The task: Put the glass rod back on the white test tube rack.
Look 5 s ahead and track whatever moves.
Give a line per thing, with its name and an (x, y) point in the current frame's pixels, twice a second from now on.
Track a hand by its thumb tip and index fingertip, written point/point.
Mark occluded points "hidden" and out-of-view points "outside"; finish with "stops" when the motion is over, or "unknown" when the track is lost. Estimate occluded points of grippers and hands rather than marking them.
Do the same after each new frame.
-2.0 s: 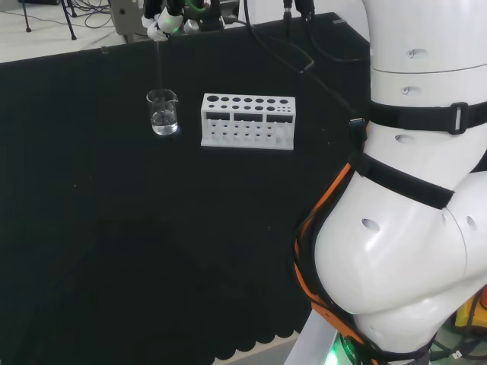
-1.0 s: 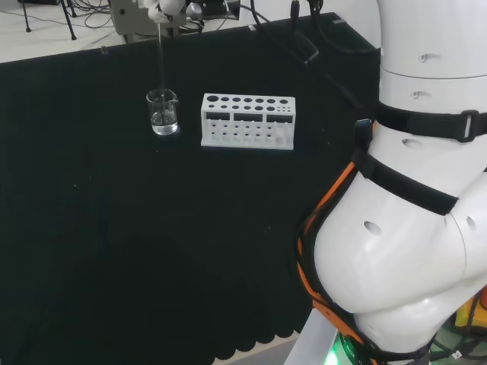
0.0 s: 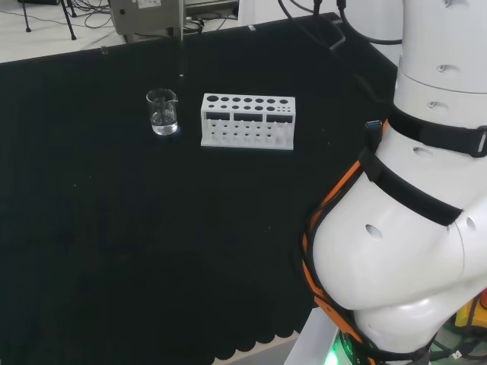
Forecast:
clear glass rod: (181, 30) (202, 29) (217, 28) (236, 25) (252, 25) (265, 26) (271, 27) (275, 29) (274, 35) (270, 44) (269, 53)
robot hand: outside outside outside outside outside outside outside outside (277, 2)/(272, 0) (274, 7)/(269, 1) (272, 18)/(267, 8)

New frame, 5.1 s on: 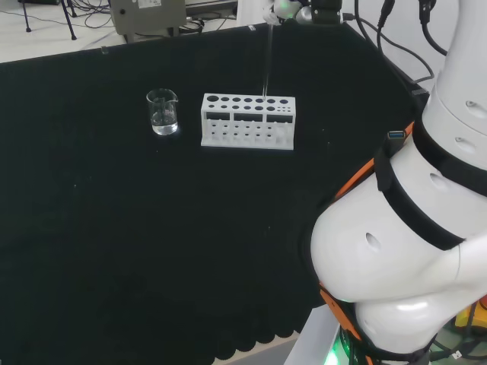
clear glass rod: (269, 54) (272, 58) (274, 59) (274, 62) (274, 65) (274, 68) (274, 77) (274, 84) (275, 87) (274, 89) (270, 91)
robot hand: (272, 20)/(267, 10) (277, 23)/(272, 13) (279, 24)/(275, 14) (279, 28)/(274, 17) (278, 32)/(274, 21) (278, 36)/(273, 25) (277, 45)/(272, 34) (277, 54)/(272, 42) (279, 57)/(274, 45) (278, 60)/(272, 47) (271, 61)/(266, 49)

